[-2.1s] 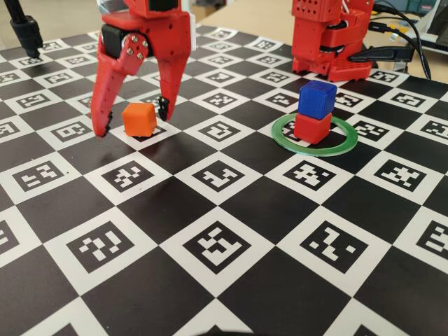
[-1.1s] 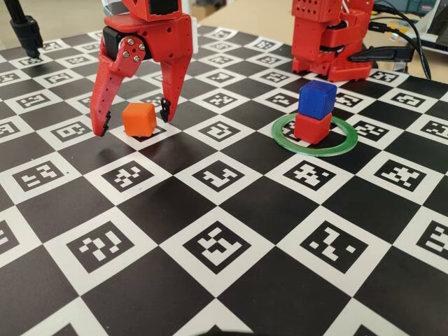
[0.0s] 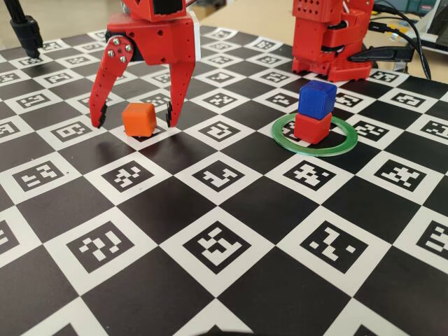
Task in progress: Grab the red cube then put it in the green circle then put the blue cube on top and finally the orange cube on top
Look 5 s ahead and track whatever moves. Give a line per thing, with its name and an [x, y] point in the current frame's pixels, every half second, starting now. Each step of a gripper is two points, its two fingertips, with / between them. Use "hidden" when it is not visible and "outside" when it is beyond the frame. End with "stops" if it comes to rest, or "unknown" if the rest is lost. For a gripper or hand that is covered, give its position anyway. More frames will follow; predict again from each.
orange cube: [139, 120] [139, 120] [139, 120] [137, 120] [141, 107] [163, 60] [186, 18] hidden hidden [338, 14] [337, 39]
red robot gripper: [97, 127]/[171, 127] [92, 125]/[164, 131] [90, 124]/[158, 132] [110, 129]/[156, 133] [124, 119]/[160, 120] [144, 74]/[183, 74] [164, 34]/[206, 33] outside outside [321, 32]/[348, 22] [322, 60]/[346, 47]

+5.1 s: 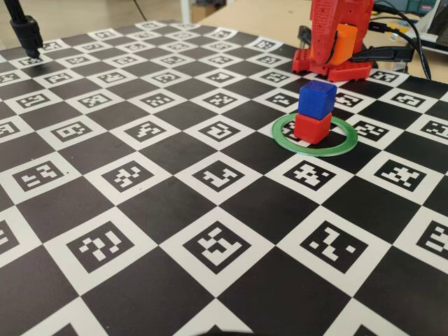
orange cube: [337, 43] [330, 59] [326, 68] [323, 71] [322, 72] stops
red robot gripper: [322, 65]/[346, 52] [316, 80]/[339, 65] [312, 89]/[335, 73] [310, 91]/[333, 75] [309, 92]/[332, 76] [306, 94]/[332, 76] [301, 93]/[332, 74] [296, 81]/[332, 60] [293, 42]/[324, 35] [290, 5]/[317, 13] outside

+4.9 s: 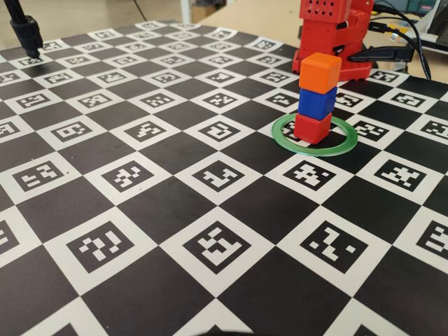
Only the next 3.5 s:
red robot gripper: outside [244, 25]/[242, 24] [243, 57]/[240, 56] [254, 85]/[251, 84] [261, 90]/[257, 89] [266, 90]/[262, 89] [270, 90]/[265, 89] [270, 90]/[265, 89]

